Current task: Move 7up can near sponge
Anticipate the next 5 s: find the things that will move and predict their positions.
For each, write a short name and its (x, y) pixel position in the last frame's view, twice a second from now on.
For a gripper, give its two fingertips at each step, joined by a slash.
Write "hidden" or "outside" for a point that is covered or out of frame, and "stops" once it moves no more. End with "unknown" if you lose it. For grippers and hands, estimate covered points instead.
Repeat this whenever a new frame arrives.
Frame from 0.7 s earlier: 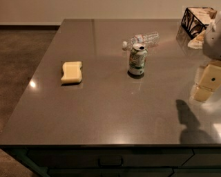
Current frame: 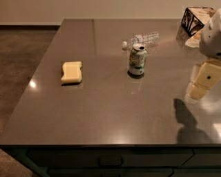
green and white 7up can: (138, 59) (138, 59) (138, 59) (138, 59) (138, 59) (138, 59) (137, 59) (133, 58) (120, 55) (106, 55) (94, 59)
robot gripper with tan fingers: (189, 101)/(186, 44) (162, 89)/(171, 40) (140, 73)/(152, 42) (132, 67)/(144, 42) (126, 65)/(139, 43) (123, 64)/(134, 45) (125, 61)/(132, 48) (124, 57)/(128, 48) (111, 53)/(115, 45) (96, 53)/(100, 44) (84, 58)/(88, 49)

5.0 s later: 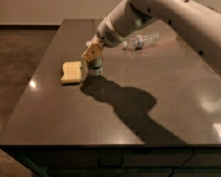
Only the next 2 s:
green and white 7up can: (94, 59) (91, 63) (88, 67) stops
robot gripper with tan fingers: (84, 58)/(88, 49) (81, 62)/(85, 53) (78, 67)/(82, 57) (77, 70)/(83, 56) (74, 77)/(84, 54)

